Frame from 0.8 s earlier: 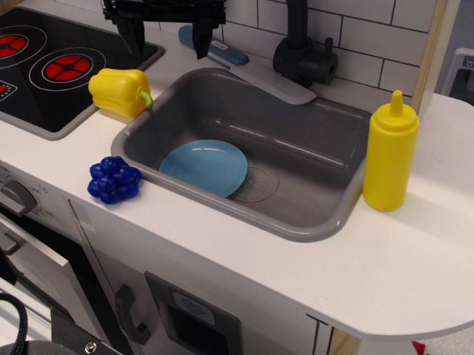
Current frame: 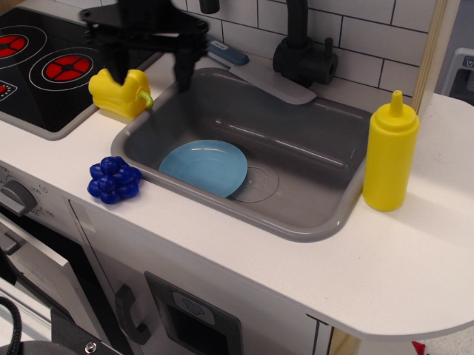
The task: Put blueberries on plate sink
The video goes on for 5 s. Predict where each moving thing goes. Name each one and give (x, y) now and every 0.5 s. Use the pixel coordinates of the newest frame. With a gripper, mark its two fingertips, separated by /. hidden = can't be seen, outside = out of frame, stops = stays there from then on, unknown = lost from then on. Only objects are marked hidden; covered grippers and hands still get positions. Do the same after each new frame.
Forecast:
blue toy blueberry cluster: (114, 180) (114, 180) (114, 180) (114, 180) (114, 180) (122, 177) (162, 158) (202, 140) (214, 150) (209, 161) (201, 166)
black robot gripper: (119, 84)/(183, 92) (99, 118)/(160, 130) (78, 152)/(138, 168) (78, 169)/(136, 185) (82, 178)/(139, 194) (93, 183)/(149, 198) (133, 166)/(190, 176) (173, 149)/(231, 155) (188, 159)/(242, 164) (184, 168)/(237, 172) (177, 169)/(232, 173)

